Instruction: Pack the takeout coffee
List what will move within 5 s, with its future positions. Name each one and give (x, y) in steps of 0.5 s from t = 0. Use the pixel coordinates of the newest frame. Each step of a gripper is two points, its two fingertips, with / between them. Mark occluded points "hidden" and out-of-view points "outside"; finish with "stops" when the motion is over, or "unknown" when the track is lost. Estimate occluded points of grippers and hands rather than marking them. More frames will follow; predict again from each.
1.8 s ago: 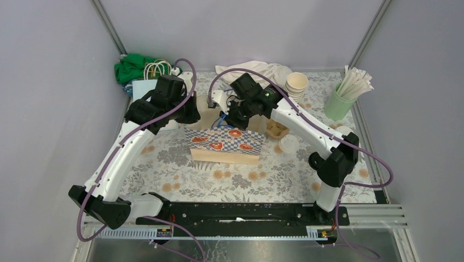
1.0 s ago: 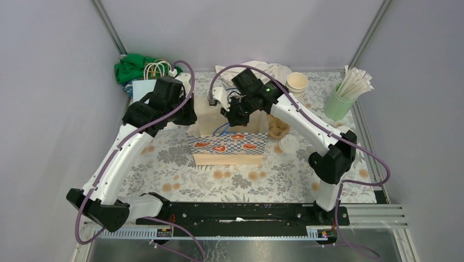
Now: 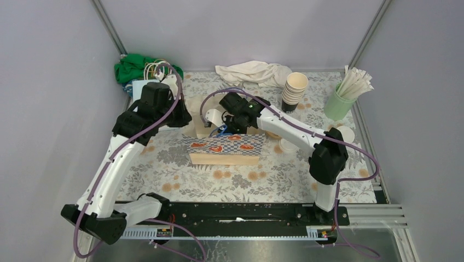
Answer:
checkered paper bag with blue handles: (225, 132) (229, 131) (248, 134) (247, 131) (246, 131) (246, 130) (246, 136) (254, 139) (250, 139) (226, 130) (212, 116)
brown pulp cup carrier: hidden (229, 140) (250, 150) (247, 142) (246, 140) (246, 139) (244, 136) (253, 147) (250, 151) (230, 142) (215, 128)
robot's left gripper: (191, 118)/(191, 118) (200, 114)/(200, 114) (208, 110)/(208, 110) (216, 98)/(216, 98) (207, 103)/(226, 107) (218, 109)/(227, 112) (223, 104)/(223, 104) (227, 119)/(227, 119) (220, 125)/(220, 125) (194, 117)/(194, 117) (178, 101)/(178, 101)
robot's right gripper: (234, 138)/(234, 138) (238, 132)/(238, 132) (243, 151)/(243, 151) (248, 154)/(248, 154) (249, 149)/(249, 149) (251, 151)/(251, 151) (257, 147)/(257, 147) (253, 138)/(253, 138) (245, 146)/(246, 144) (232, 117)/(238, 110) (256, 90)/(270, 85)

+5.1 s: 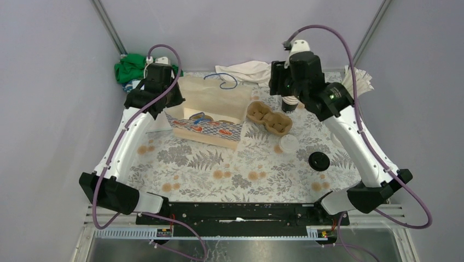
checkered paper bag with blue handles: (209, 112) (203, 101) (204, 88) stops
brown pulp cup carrier: (212, 124) (212, 114) hidden hidden hidden hidden hidden hidden hidden hidden hidden
robot's left gripper: (180, 98)/(180, 98) (175, 83)/(175, 83) (172, 74)/(176, 72) (164, 71)/(177, 63) (171, 48)/(192, 41) (239, 49)/(252, 46) (263, 61)/(271, 58) (274, 69)/(278, 66) (275, 73)/(277, 71) (277, 76)/(279, 73) (280, 84)/(284, 81)
robot's right gripper: (269, 83)/(285, 82) (295, 83)/(309, 91) (298, 74)/(306, 81) (301, 75)/(309, 82) (303, 79)/(309, 84) (303, 81)/(308, 85) (305, 84)/(305, 84) (305, 84)/(305, 84) (307, 85)/(307, 85) (308, 88)/(308, 88) (308, 90)/(308, 90)

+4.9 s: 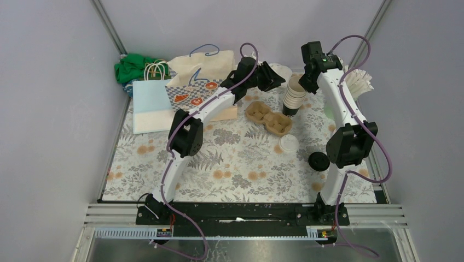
white paper cup: (297, 86) (297, 86) (297, 86) (300, 81) (313, 64) (302, 101) (271, 127) (262, 133) (255, 139) stops
robot's left gripper: (280, 83)/(284, 79) (281, 86)/(284, 83) (282, 89)/(286, 86) (282, 89)/(286, 86) (281, 87)/(287, 84) (278, 86)/(287, 84) (232, 99)/(249, 102) (215, 123)/(234, 126) (214, 121)/(233, 124) (212, 124)/(232, 125) (211, 124)/(230, 126)
robot's right gripper: (308, 90)/(308, 90) (308, 90)/(308, 90) (308, 90)/(308, 90) (313, 83)/(313, 83) (328, 67)/(328, 67) (318, 100)/(318, 100) (282, 124)/(282, 124) (267, 132)/(267, 132) (258, 134)/(270, 132) (273, 134)/(293, 134) (280, 142)/(299, 143)

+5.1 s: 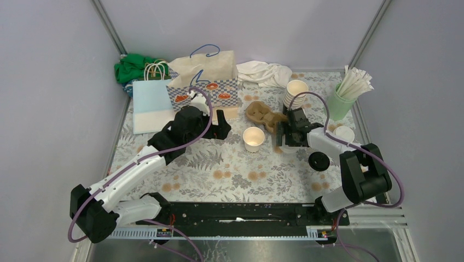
white plastic lid: (289, 143) (289, 143) (289, 143) (290, 146) (275, 142) (259, 137) (253, 136) stops
robot's left gripper: (210, 124)/(230, 127) (210, 121)/(230, 124) (210, 121)/(230, 124) (213, 123)/(232, 126) (216, 121)/(234, 120) (223, 123)/(238, 122) (223, 124)/(238, 122) (225, 125)/(238, 123) (230, 128)/(238, 126) (233, 134)/(240, 131) (235, 134)/(241, 132)
robot's right gripper: (280, 143)/(299, 143) (280, 140)/(297, 140) (281, 140)/(298, 140) (282, 142)/(300, 143) (263, 128)/(280, 127) (247, 132)/(263, 128) (244, 135)/(262, 129) (244, 134)/(263, 128) (263, 117)/(274, 117) (259, 123)/(269, 125) (258, 129)/(266, 131)

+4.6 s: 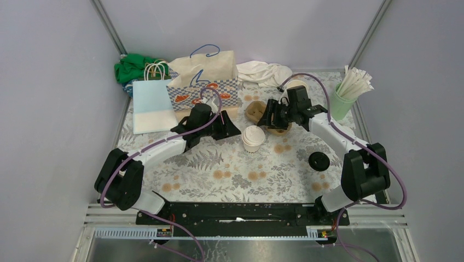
robot's left gripper: (233, 134)/(240, 132) (235, 135)/(241, 133) (238, 137)/(239, 137) (239, 139)/(240, 139) (241, 140)/(243, 139) (240, 141)/(241, 140) (234, 136)/(237, 135) (235, 133)/(240, 131) (237, 133)/(240, 132) stops
robot's right gripper: (258, 124)/(268, 127) (258, 131)/(266, 133) (256, 132)/(264, 134) (254, 135)/(263, 136) (252, 136)/(263, 136) (252, 138)/(266, 137) (252, 135)/(267, 134) (257, 133)/(266, 133) (267, 134)/(271, 135) (266, 135)/(268, 136) (264, 136)/(267, 137)

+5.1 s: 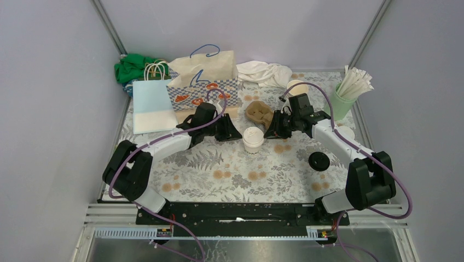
robot's left gripper: (239, 137)/(242, 136) (239, 137)/(242, 136) (239, 137)/(242, 136) (240, 135)/(243, 134) (240, 135)/(243, 134) (241, 135)/(243, 135) (241, 135)/(243, 134) (242, 134)/(243, 134) (242, 133)/(243, 133) (242, 128)/(244, 128) (242, 123)/(244, 123)

